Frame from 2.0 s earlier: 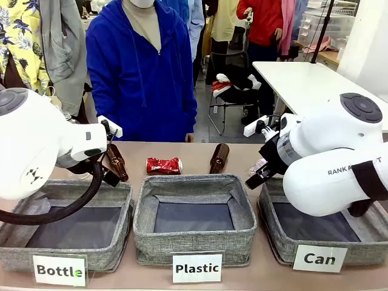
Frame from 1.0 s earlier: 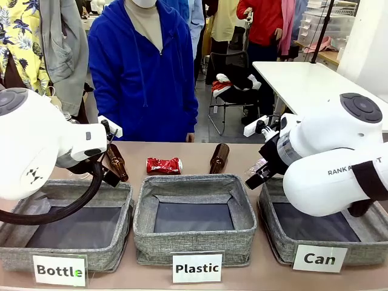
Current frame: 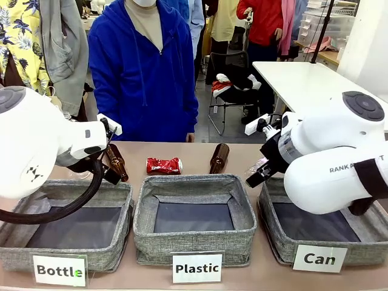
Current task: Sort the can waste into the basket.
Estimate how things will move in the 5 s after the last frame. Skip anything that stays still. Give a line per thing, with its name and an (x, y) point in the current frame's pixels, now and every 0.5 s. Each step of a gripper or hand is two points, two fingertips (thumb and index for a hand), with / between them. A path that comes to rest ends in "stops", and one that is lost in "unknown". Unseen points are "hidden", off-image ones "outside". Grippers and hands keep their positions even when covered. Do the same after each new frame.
brown glass bottle: (219, 159) (219, 159) (219, 159) (219, 159) (219, 159) (219, 159) (219, 159) (210, 152) (189, 133) (168, 121) (140, 146)
hand on the left: outside outside outside outside outside outside outside outside outside (161, 109)/(160, 127) (148, 131)/(132, 151)
hand on the right: (187, 141)/(191, 145) (187, 141)/(191, 145) (187, 141)/(190, 144) (187, 141)/(190, 144) (190, 141)/(195, 144) (203, 128)/(207, 133) (210, 133)/(218, 138) (203, 146)/(216, 151) (183, 124)/(195, 136) (167, 107)/(176, 122) (172, 113)/(175, 119)
robot's left gripper: (117, 183)/(96, 170) (118, 162)/(98, 159) outside outside outside outside outside (55, 150)/(26, 152) (73, 153)/(45, 151) (112, 143)/(86, 137) (52, 135)/(40, 129)
robot's right gripper: (268, 168)/(248, 183) (281, 157)/(260, 159) (362, 142)/(367, 123) outside outside stops

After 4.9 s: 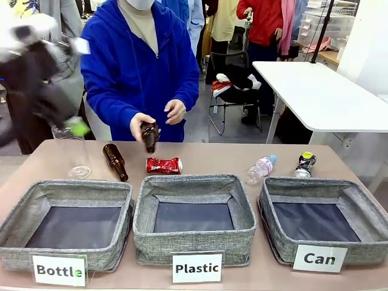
brown glass bottle: (150, 136) (103, 189) (100, 220) (105, 223) (108, 224) stops
small plastic bottle with blue cap: (261, 169) (261, 169) (261, 169) (261, 169) (261, 169) (261, 169) (261, 169) (261, 169) (260, 169) (250, 155) (229, 181)
hand on the left: (155, 121)/(142, 142) (122, 170)/(91, 187) (108, 197)/(85, 212) (149, 127)/(148, 135) (158, 99)/(164, 105) (157, 102)/(163, 108) (160, 105)/(166, 111) (162, 107)/(167, 113) (158, 109)/(163, 117) (158, 110)/(163, 118) (155, 110)/(160, 118)
hand on the right: (166, 110)/(168, 117) (199, 123)/(202, 126) (182, 127)/(184, 131) (180, 136)/(182, 139) (179, 138)/(181, 142) (180, 139)/(183, 142) (199, 136)/(203, 138) (234, 135)/(241, 139) (253, 163)/(272, 165) (240, 150)/(253, 151) (225, 151)/(233, 165)
robot's left gripper: (85, 135)/(67, 130) outside outside outside outside (101, 155)/(93, 134) (103, 162)/(111, 138) (115, 159)/(125, 134) (144, 145)/(152, 125) (155, 153)/(161, 136) (128, 131)/(140, 109)

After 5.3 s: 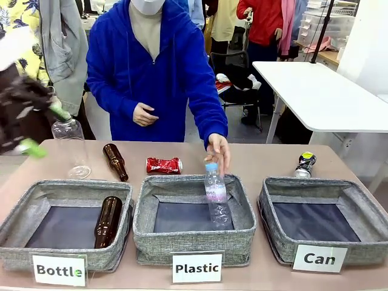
small plastic bottle with blue cap: (216, 197) (214, 213) (197, 213) (180, 213) (170, 213) stops
large clear plastic bottle: (72, 146) (72, 146) (72, 146) (72, 146) (72, 146) (72, 146) (71, 146) (70, 138) (111, 117) (156, 109) (181, 126)
hand on the left: (153, 110)/(158, 118) (159, 108)/(165, 115) (153, 108)/(160, 114) (148, 110)/(154, 117) (146, 109)/(150, 118) (125, 106)/(124, 112) (81, 113)/(70, 117) (72, 110)/(59, 113) (105, 86)/(102, 92) (131, 85)/(134, 96) (136, 102)/(140, 114)
hand on the right: (216, 152)/(221, 173) (218, 122)/(229, 123) outside outside outside (184, 139)/(186, 143) (187, 140)/(189, 144) (191, 139)/(195, 142) (179, 120)/(188, 123) (172, 113)/(188, 115) (181, 127)/(200, 128)
robot's left gripper: (47, 154)/(69, 122) (9, 174)/(31, 139) (107, 150)/(119, 126) (158, 160)/(164, 139) (163, 161)/(167, 141) (168, 158)/(171, 138) (162, 157)/(174, 137) (87, 173)/(120, 143) outside outside (18, 131)/(27, 109)

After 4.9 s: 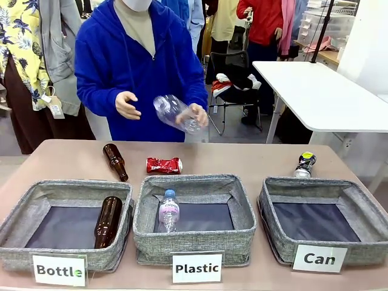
large clear plastic bottle: (178, 114) (194, 172) (192, 205) (196, 213) stops
hand on the left: (137, 100)/(141, 114) (133, 110)/(138, 115) (126, 112)/(131, 117) (138, 109)/(143, 114) (147, 99)/(151, 103) outside outside outside outside outside outside
hand on the right: (178, 121)/(198, 121) (194, 152)/(210, 158) (198, 167)/(207, 169) (195, 116)/(198, 118) outside outside outside outside outside outside outside
robot's left gripper: outside/(10, 114) (38, 121)/(44, 101) (107, 143)/(115, 122) (126, 140)/(134, 124) (133, 148)/(142, 131) (160, 162)/(166, 147) (162, 166)/(167, 151) (162, 172)/(166, 157) (164, 174)/(166, 164) (164, 171)/(165, 167) (164, 167)/(165, 160)

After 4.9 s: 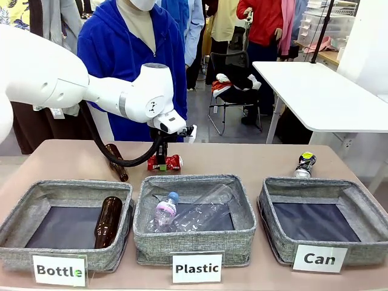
brown glass bottle: (115, 162) (115, 162) (115, 162) (116, 162) (128, 144) (115, 143) (89, 199) (80, 222) stops
crushed red can: (164, 162) (162, 150) (154, 167) (70, 146) (42, 149) hidden hidden hidden hidden (133, 143) (242, 166)
hand on the left: outside (141, 101)/(145, 107) outside (123, 156)/(115, 159) (130, 132)/(123, 151) (123, 132)/(105, 147) (96, 184)/(80, 200) (128, 148)/(122, 158) (155, 104)/(158, 109) (154, 97)/(158, 102) (156, 100)/(160, 106)
robot's left gripper: (164, 170)/(165, 162) (162, 158)/(165, 150) (147, 177)/(159, 165) (67, 157)/(76, 144) (43, 158)/(49, 146) outside outside outside outside (132, 154)/(141, 143) (242, 174)/(245, 166)

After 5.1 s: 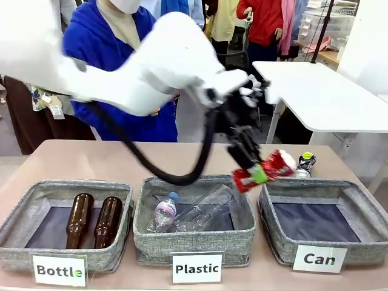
crushed red can: (264, 171) (303, 170) (320, 185) (306, 222) (309, 222) stops
hand on the left: (156, 101)/(160, 107) (161, 101)/(165, 107) (164, 101)/(169, 107) outside (166, 102)/(170, 109) (169, 93)/(173, 98) stops
robot's left gripper: (260, 180)/(263, 171) (306, 193)/(312, 186) (326, 174)/(331, 163) (323, 176)/(331, 159) (317, 171)/(329, 149) (237, 144)/(250, 128) (123, 91)/(134, 86) (25, 112)/(53, 118) stops
robot's right gripper: outside outside outside outside outside outside (357, 171)/(361, 144) (310, 169)/(314, 139) (314, 170)/(317, 141) stops

